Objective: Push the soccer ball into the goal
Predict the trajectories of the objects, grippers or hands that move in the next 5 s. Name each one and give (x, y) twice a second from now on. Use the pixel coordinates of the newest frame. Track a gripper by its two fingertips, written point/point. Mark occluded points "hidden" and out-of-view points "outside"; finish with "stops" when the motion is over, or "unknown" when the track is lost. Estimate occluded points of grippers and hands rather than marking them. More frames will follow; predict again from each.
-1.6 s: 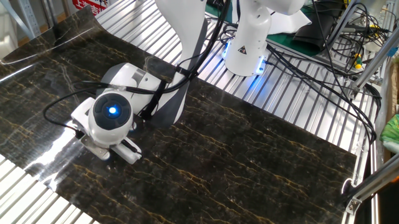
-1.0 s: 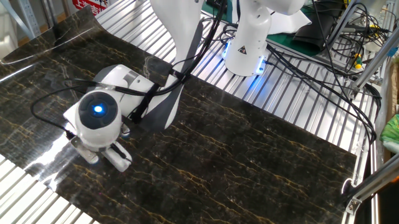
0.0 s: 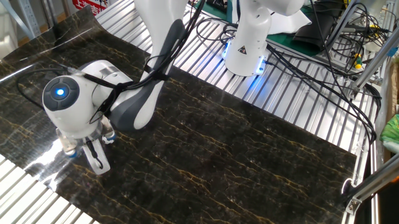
gripper: (99, 151)/(99, 151) (100, 152)/(100, 152) (103, 151)/(103, 151) (103, 151)/(103, 151) (99, 150)/(99, 150) (100, 149)/(100, 149) (109, 144)/(109, 144) (109, 144)/(109, 144) (110, 147)/(110, 147) stops

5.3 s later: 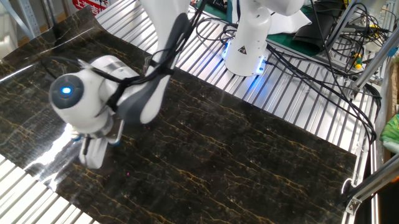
gripper: (112, 143)/(112, 143) (121, 135)/(121, 135) (120, 140)/(120, 140) (116, 148)/(116, 148) (119, 150)/(119, 150) (121, 150)/(121, 150) (124, 153)/(124, 153) (124, 154)/(124, 154) (125, 148)/(125, 148) (131, 138)/(131, 138) (134, 133)/(134, 133)

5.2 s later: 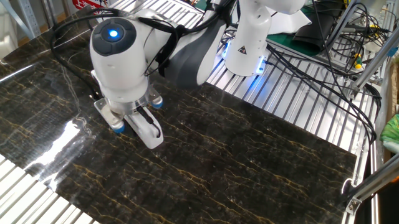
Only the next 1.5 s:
gripper: (137, 132)/(137, 132) (140, 128)/(140, 128) (146, 116)/(146, 116) (148, 114)/(148, 114)

